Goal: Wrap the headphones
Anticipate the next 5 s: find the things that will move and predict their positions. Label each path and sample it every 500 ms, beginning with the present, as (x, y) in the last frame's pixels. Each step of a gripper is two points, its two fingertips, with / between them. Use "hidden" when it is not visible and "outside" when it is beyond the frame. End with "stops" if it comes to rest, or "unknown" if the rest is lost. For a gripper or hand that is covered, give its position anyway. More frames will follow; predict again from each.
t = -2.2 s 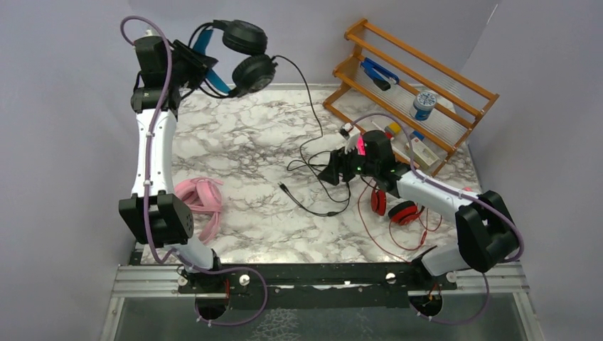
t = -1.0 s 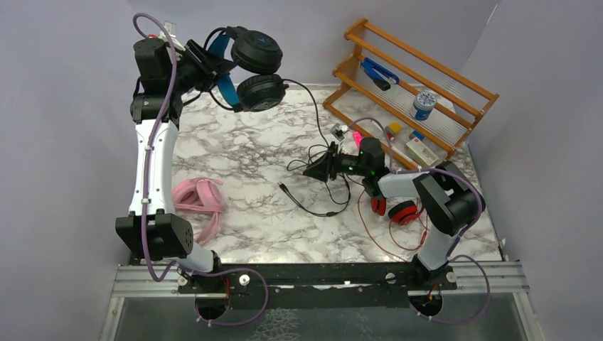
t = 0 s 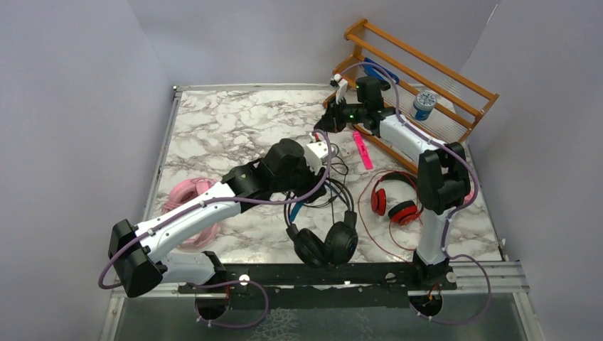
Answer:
black and blue headphones: (321, 223) (313, 196) (304, 169) (297, 142) (296, 109) (296, 98) (291, 79) (290, 75) (290, 74) (292, 74) (288, 60)
robot's left gripper: (320, 185)/(327, 193) (274, 190)/(284, 193) (259, 174)/(269, 173) (253, 139)/(262, 135) (254, 119)/(261, 113) (259, 105)/(266, 97) (258, 92)/(265, 84) (257, 87)/(264, 78) (257, 86)/(264, 78) (260, 87)/(266, 79) (253, 70)/(259, 61)
robot's right gripper: (316, 127)/(316, 127) (321, 101)/(322, 101) (322, 93)/(323, 93) (305, 121)/(305, 120) (302, 141)/(303, 141) (301, 143)/(302, 142) (301, 156)/(311, 152) (290, 181)/(302, 168) (277, 154)/(290, 139) (268, 139)/(281, 124) (290, 171)/(290, 171)

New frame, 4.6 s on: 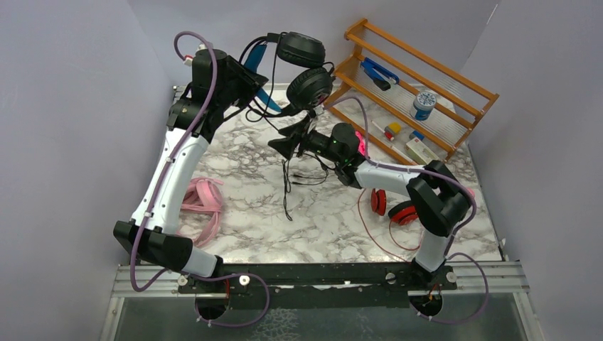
black and blue headphones: (292, 74) (287, 57) (283, 65) (289, 97) (300, 170) (294, 154) (311, 115) (315, 91) (315, 73) (317, 66) (317, 55)
robot's left gripper: (260, 87)/(266, 79) (252, 67)/(258, 58) (239, 59)/(246, 51) (266, 92)/(273, 89) (277, 138)/(287, 142) (247, 127)/(257, 129) (261, 101)/(272, 100) (272, 90)/(282, 86) (268, 69)/(278, 64) (275, 66)/(284, 60) (276, 56)/(284, 49)
robot's right gripper: (269, 142)/(277, 131) (294, 175)/(294, 175) (310, 193)/(310, 193) (323, 163)/(323, 163) (331, 131)/(332, 131) (327, 138)/(327, 138) (290, 148)/(292, 148) (308, 167)/(325, 157) (328, 163)/(347, 152) (323, 178)/(338, 163) (316, 168)/(331, 156)

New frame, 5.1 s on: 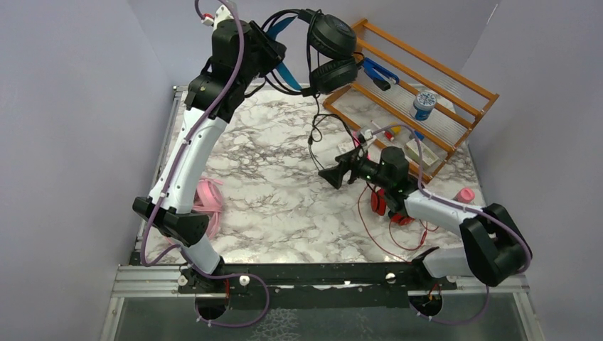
black and blue headphones: (317, 53) (315, 48) (313, 43) (311, 39) (310, 39) (212, 4) (186, 1) (203, 8) (245, 15) (262, 26) (269, 33)
robot's left gripper: (275, 53)/(284, 46) (270, 42)/(278, 34) (274, 43)/(281, 35) (273, 43)/(280, 35) (270, 41)/(277, 33) (177, 4)/outside (140, 1)/outside (162, 21)/(165, 11) (208, 14)/(212, 5) (235, 25)/(239, 17) (246, 29)/(250, 21)
robot's right gripper: (320, 170)/(335, 157) (322, 169)/(335, 153) (307, 140)/(319, 128) (311, 132)/(324, 124) (312, 127)/(312, 126) (337, 172)/(337, 172) (383, 180)/(383, 180) (357, 164)/(372, 163) (309, 131)/(319, 120) (273, 118)/(278, 100) (263, 104)/(269, 86)

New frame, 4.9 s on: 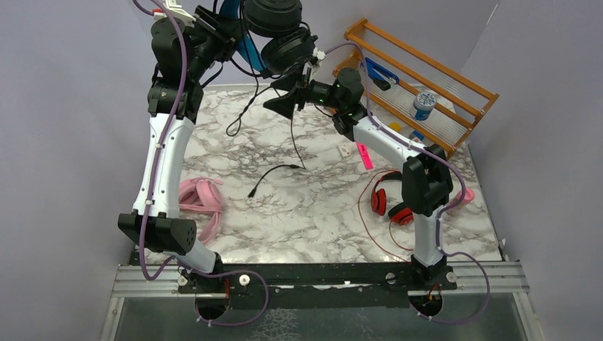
black and blue headphones: (269, 33) (269, 31) (265, 24) (259, 15) (253, 7) (261, 42) (280, 150) (276, 195) (278, 178) (294, 134) (305, 94)
robot's left gripper: (245, 29)/(249, 20) (246, 27)/(250, 19) (246, 20)/(250, 12) outside outside (212, 16)/(218, 8) (256, 110)/(265, 111) (248, 171)/(258, 174) (235, 155)/(245, 157) (246, 127)/(254, 125) (263, 94)/(272, 89)
robot's right gripper: (263, 105)/(269, 86) (275, 122)/(275, 122) (308, 185)/(308, 185) (322, 199)/(322, 199) (334, 202)/(334, 202) (340, 180)/(341, 180) (355, 135)/(355, 135) (362, 118)/(362, 118) (367, 103)/(367, 103) (355, 110)/(355, 110) (317, 162)/(317, 162)

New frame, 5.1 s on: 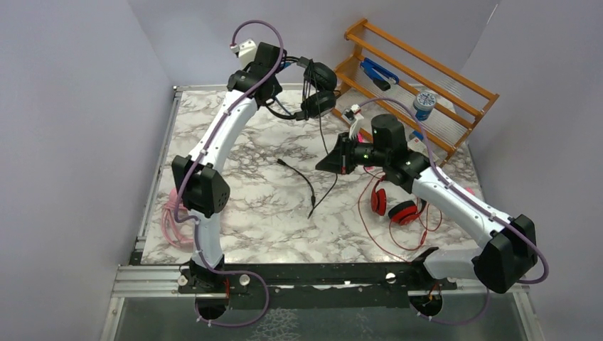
black and blue headphones: (306, 89) (312, 87) (317, 88) (318, 81) (313, 113) (296, 162) (299, 153) (307, 142) (317, 128) (315, 119) (313, 109)
robot's left gripper: (262, 94)/(271, 89) (276, 89)/(284, 83) (285, 90)/(293, 84) (288, 78)/(296, 73) (286, 98)/(295, 96) (262, 135)/(273, 138) (258, 125)/(267, 128) (259, 107)/(268, 110) (269, 102)/(279, 103) (275, 109)/(285, 106) (266, 108)/(276, 105)
robot's right gripper: (317, 166)/(317, 166) (300, 168)/(301, 167) (281, 154)/(286, 149) (284, 142)/(286, 140) (306, 131)/(306, 131) (333, 130)/(333, 130) (336, 130)/(337, 130) (329, 135)/(329, 135) (316, 127)/(316, 127) (313, 122)/(315, 123) (323, 150)/(335, 143)

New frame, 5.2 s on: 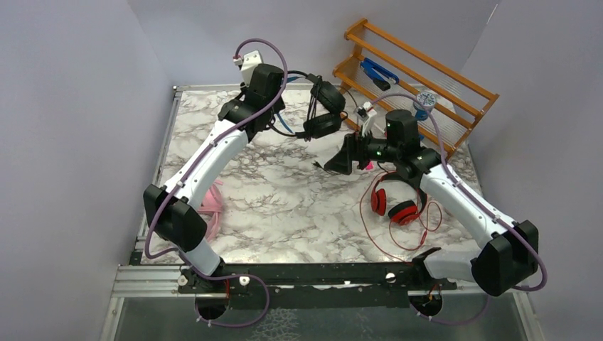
black and blue headphones: (312, 106) (309, 97) (305, 88) (305, 86) (298, 69) (296, 65) (293, 75) (290, 73) (288, 67) (288, 57) (289, 46)
robot's left gripper: (266, 103)/(276, 99) (265, 99)/(274, 94) (261, 91)/(270, 85) (263, 90)/(272, 84) (257, 81)/(265, 75) (262, 73)/(268, 66) (255, 73)/(264, 69) (248, 69)/(257, 63) (245, 65)/(255, 59) (248, 64)/(257, 58) (248, 49)/(256, 43)
robot's right gripper: (325, 165)/(338, 156) (336, 156)/(352, 148) (342, 159)/(362, 157) (356, 144)/(377, 143) (343, 148)/(343, 148) (327, 167)/(328, 167) (335, 167)/(341, 167) (328, 165)/(339, 158) (303, 161)/(308, 147) (281, 160)/(282, 154) (301, 186)/(301, 186)

